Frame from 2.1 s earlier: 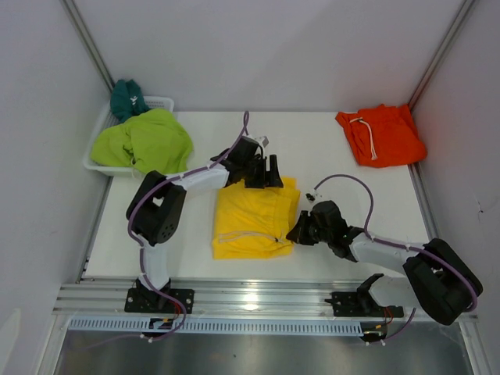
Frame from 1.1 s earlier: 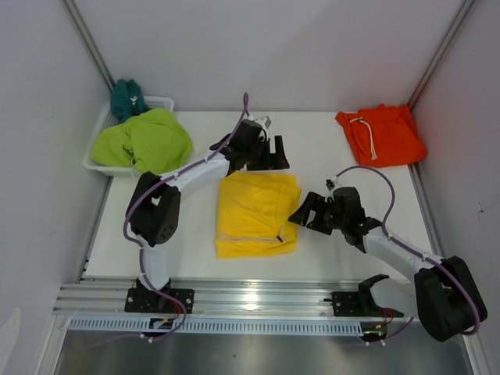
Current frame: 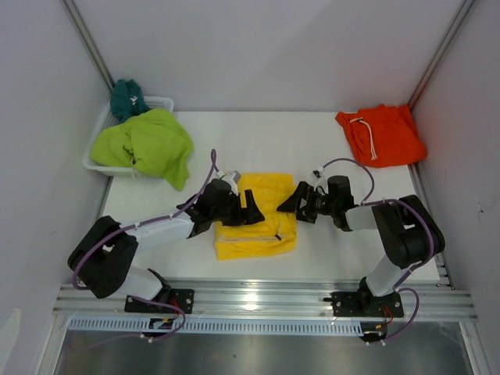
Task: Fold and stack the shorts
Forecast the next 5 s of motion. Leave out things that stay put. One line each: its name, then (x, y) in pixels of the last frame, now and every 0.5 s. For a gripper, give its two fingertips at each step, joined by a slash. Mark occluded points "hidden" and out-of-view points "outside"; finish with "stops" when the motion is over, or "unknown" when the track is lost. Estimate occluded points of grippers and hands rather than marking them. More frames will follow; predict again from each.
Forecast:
yellow shorts: (257, 215) (251, 216) (245, 218) (241, 215) (246, 195) (250, 175) (250, 175) (249, 175) (248, 177) (247, 178) (259, 167)
robot's left gripper: (245, 220)/(264, 218) (250, 222)/(268, 221) (254, 223)/(270, 224) (253, 216)/(270, 219) (228, 204)/(248, 203) (220, 203)/(241, 199) (216, 185)/(235, 178) (219, 187)/(237, 179) (224, 198)/(242, 191) (231, 204)/(248, 198) (229, 206)/(246, 200)
robot's right gripper: (278, 209)/(290, 216) (266, 212)/(275, 217) (270, 216)/(273, 217) (273, 215)/(273, 215) (277, 174)/(281, 175) (284, 179)/(300, 188) (266, 204)/(281, 216) (260, 198)/(272, 213) (251, 187)/(258, 203) (255, 190)/(257, 196) (276, 182)/(276, 183)

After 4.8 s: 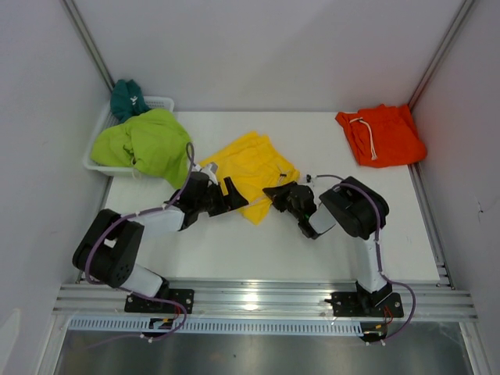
yellow shorts: (250, 175) (271, 156) (298, 138) (306, 132) (334, 129) (360, 123) (368, 131) (374, 133) (382, 128) stops
robot's left gripper: (230, 208)/(247, 202) (227, 207)/(245, 202) (228, 207)/(245, 202) (228, 209)/(246, 204) (230, 206)/(248, 202) (233, 206)/(252, 202) (240, 206)/(259, 203) (241, 206)/(261, 203) stops
robot's right gripper: (265, 189)/(265, 190) (286, 173)/(286, 173) (323, 149)/(323, 149) (324, 127)/(324, 127) (351, 116)/(351, 116) (384, 104)/(384, 104) (391, 125)/(391, 125) (402, 138)/(402, 138) (412, 126)/(412, 126) (405, 124)/(410, 126) (400, 119)/(423, 125)

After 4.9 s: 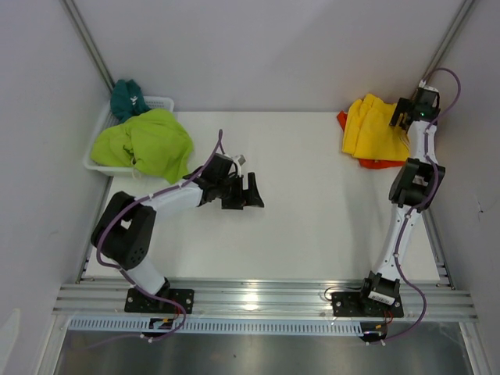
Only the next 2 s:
robot's left gripper: (244, 208)/(263, 205) (240, 203)/(260, 202) (217, 198)/(239, 199) (195, 207)/(217, 207) (187, 209)/(210, 208)
robot's right gripper: (397, 124)/(420, 130) (411, 85)/(438, 93) (361, 141)/(386, 148) (351, 184)/(374, 191) (347, 197)/(369, 205)

